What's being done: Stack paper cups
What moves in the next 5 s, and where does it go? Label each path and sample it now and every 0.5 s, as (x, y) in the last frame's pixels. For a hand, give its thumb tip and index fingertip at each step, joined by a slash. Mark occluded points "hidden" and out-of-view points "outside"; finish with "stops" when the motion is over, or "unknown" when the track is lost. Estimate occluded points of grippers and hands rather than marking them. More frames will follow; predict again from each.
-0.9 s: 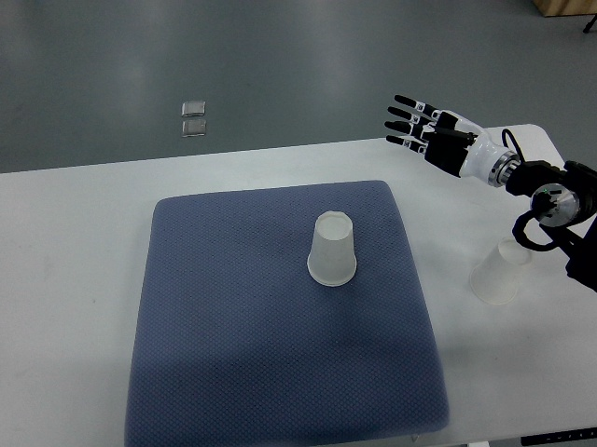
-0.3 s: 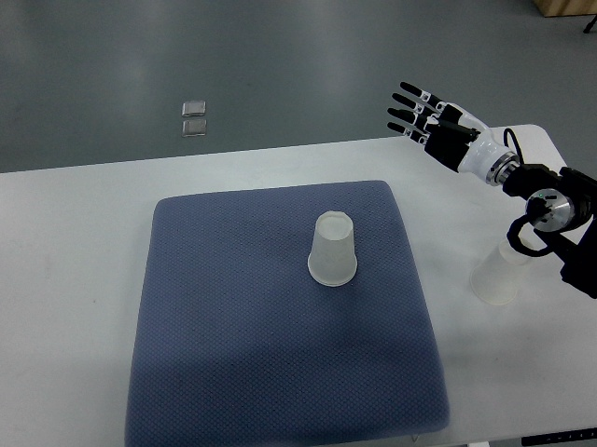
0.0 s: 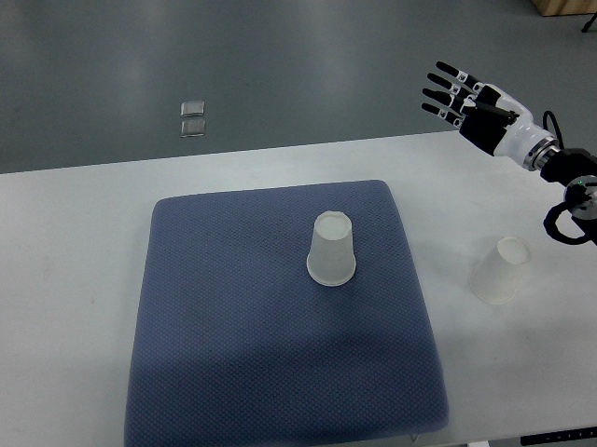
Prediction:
white paper cup: (502, 271) (502, 271) (502, 271) (502, 271) (502, 271) (502, 271) (502, 271) (502, 271) (500, 269) (497, 269) (486, 237)
black and white robot hand: (484, 91)/(437, 64) (520, 92)/(488, 46) (505, 150)/(483, 89) (530, 176)/(494, 112) (544, 194)/(504, 129) (536, 237)/(493, 176) (527, 268)/(482, 211) (517, 280)/(473, 225) (515, 280)/(477, 242) (510, 278)/(480, 251) (496, 246)/(468, 219)

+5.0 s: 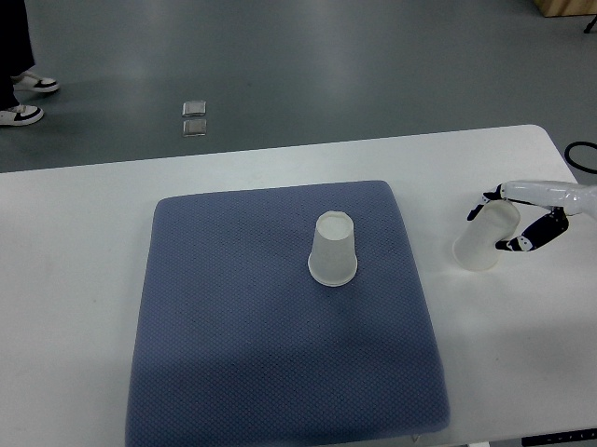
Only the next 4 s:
white paper cup: (486, 237) (427, 186) (383, 194) (345, 202) (337, 210) (332, 223) (334, 243) stops
black and white robot hand: (496, 246)/(468, 219) (441, 195)/(409, 168) (397, 202)/(364, 176) (361, 209)/(325, 183) (356, 218)/(311, 182) (358, 215)/(309, 165) (370, 192)/(326, 126) (417, 140)/(389, 102) (420, 142)/(388, 115)

